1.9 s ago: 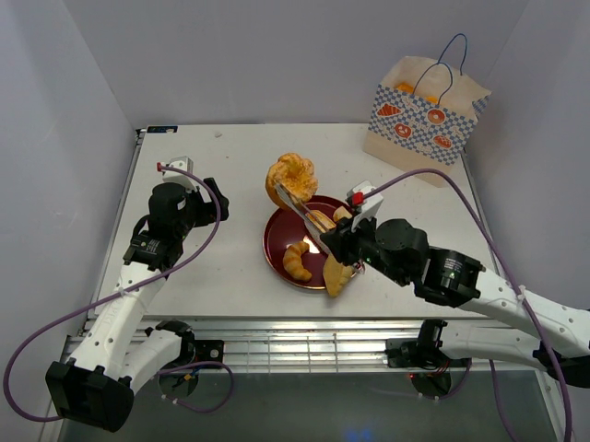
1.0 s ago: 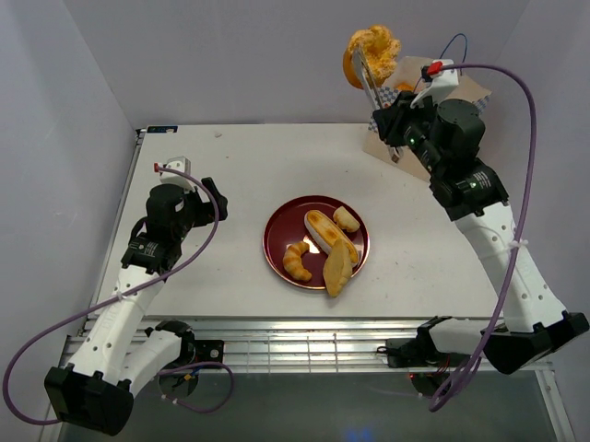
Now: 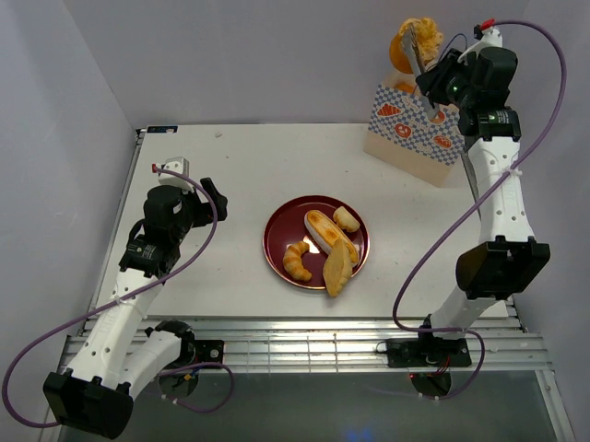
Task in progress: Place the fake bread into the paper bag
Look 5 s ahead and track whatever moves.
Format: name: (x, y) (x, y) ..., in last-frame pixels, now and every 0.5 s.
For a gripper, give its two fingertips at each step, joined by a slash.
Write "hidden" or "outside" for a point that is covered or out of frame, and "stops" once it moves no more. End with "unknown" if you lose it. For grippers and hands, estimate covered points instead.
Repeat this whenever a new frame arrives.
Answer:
metal tongs: (422, 74) (431, 86) (428, 87) (411, 117) (364, 219) (377, 238) (375, 247) (374, 243) (374, 230) (376, 166) (419, 96)
large round orange bread: (416, 45) (422, 76) (406, 95) stops
small pale bread piece: (346, 219) (346, 219) (346, 219) (346, 219) (346, 219) (346, 219) (346, 219) (348, 215) (347, 200) (350, 126) (412, 39)
robot's right gripper: (420, 78)/(424, 80) (425, 95)/(433, 99) (423, 90)/(433, 95) (399, 127)/(410, 126) (360, 229)/(370, 225) (374, 245)/(385, 243) (370, 253)/(383, 252) (372, 249)/(380, 248) (372, 239)/(378, 239) (370, 172)/(376, 171) (417, 103)/(424, 104)

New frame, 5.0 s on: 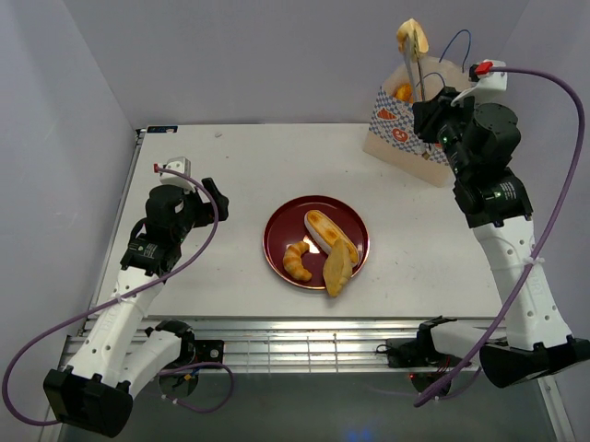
metal tongs: (419, 96) (446, 100) (469, 104) (458, 115) (445, 137) (386, 194) (336, 267) (337, 280) (333, 280) (330, 281) (325, 231)
small pale bread piece: (412, 39) (439, 59) (463, 76) hidden hidden hidden hidden hidden hidden hidden hidden
striped croissant: (296, 262) (296, 262) (296, 262) (296, 262) (296, 262) (296, 262) (296, 262) (296, 261) (294, 257) (292, 253) (292, 190)
robot's right gripper: (417, 103)/(424, 104) (462, 104)/(468, 107) (462, 108)/(474, 113) (454, 122)/(465, 127) (441, 145)/(452, 148) (378, 206)/(386, 204) (333, 278)/(341, 273) (334, 285)/(344, 279) (329, 291)/(339, 286) (330, 287)/(334, 285) (320, 239)/(324, 237)

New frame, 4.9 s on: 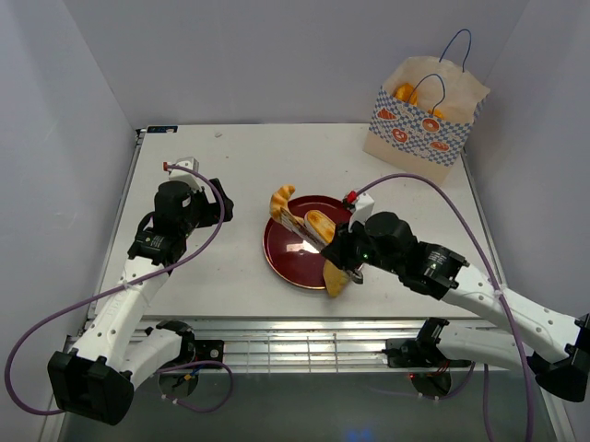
metal tongs: (320, 245) (347, 175) (388, 123) (429, 101) (450, 99) (444, 98) (385, 133) (331, 236) (309, 272) (306, 253) (341, 221)
striped croissant: (284, 206) (322, 127) (374, 69) (417, 63) (427, 98) (428, 102) stops
robot's right gripper: (322, 251)/(326, 249) (340, 185)/(344, 184) (383, 128)/(387, 128) (439, 105)/(443, 106) (446, 103)/(457, 107) (442, 99)/(452, 103) (380, 143)/(389, 142) (331, 245)/(339, 240) (309, 278)/(316, 272) (301, 255)/(310, 249) (339, 229)/(350, 226)

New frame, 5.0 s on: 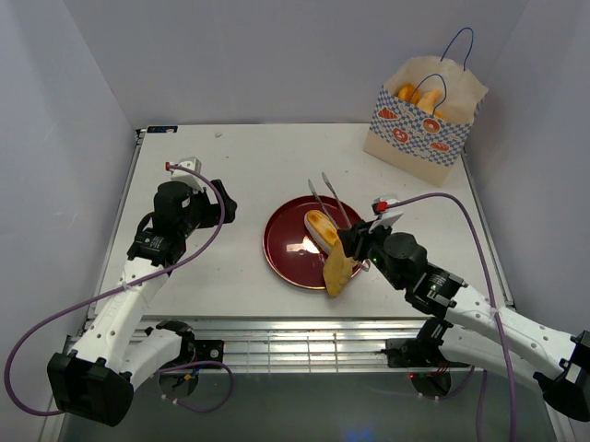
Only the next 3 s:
metal tongs: (341, 221) (387, 226) (396, 245) (397, 247) stops
robot's right gripper: (339, 229)/(350, 226) (382, 229)/(394, 231) (391, 246)/(403, 250) (392, 248)/(403, 252) (389, 252)/(403, 257) (384, 252)/(406, 259) (381, 225)/(409, 231)

